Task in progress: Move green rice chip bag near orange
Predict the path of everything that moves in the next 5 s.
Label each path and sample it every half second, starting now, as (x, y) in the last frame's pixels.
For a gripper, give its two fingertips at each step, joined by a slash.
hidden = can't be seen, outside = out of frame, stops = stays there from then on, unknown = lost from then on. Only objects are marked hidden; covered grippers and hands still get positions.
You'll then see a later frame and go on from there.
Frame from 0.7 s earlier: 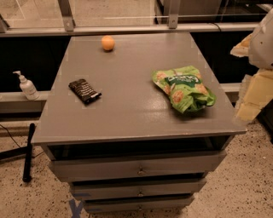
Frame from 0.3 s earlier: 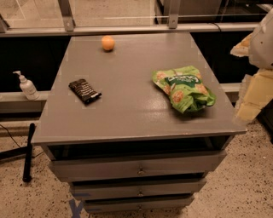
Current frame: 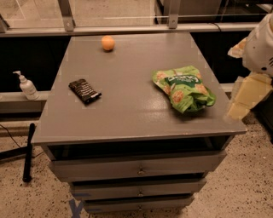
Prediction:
green rice chip bag: (184, 89) (184, 89) (184, 89) (183, 88) (179, 86) (174, 77) (180, 50) (177, 44) (168, 31) (154, 20) (140, 19)
robot gripper with yellow fingers: (229, 120)/(229, 53) (207, 115)/(217, 59) (190, 116)/(205, 69) (179, 116)/(193, 80) (173, 109)/(183, 85) (168, 94)/(174, 84) (177, 71)/(181, 60) (174, 65)/(179, 55) (164, 51)/(169, 42) (151, 39)/(155, 31) (138, 37)/(142, 29)

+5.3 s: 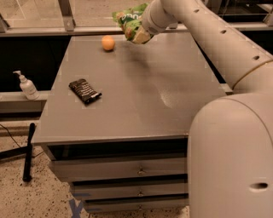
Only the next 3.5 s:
green rice chip bag: (133, 23) (129, 27) (128, 31) (129, 34) (129, 37) stops
robot gripper with yellow fingers: (132, 42)/(136, 34) (130, 45)/(133, 37) (129, 48)/(133, 40) (129, 50)/(133, 41) (129, 52)/(133, 40) (135, 54)/(141, 30) (141, 56)/(150, 20) (145, 58)/(156, 13)

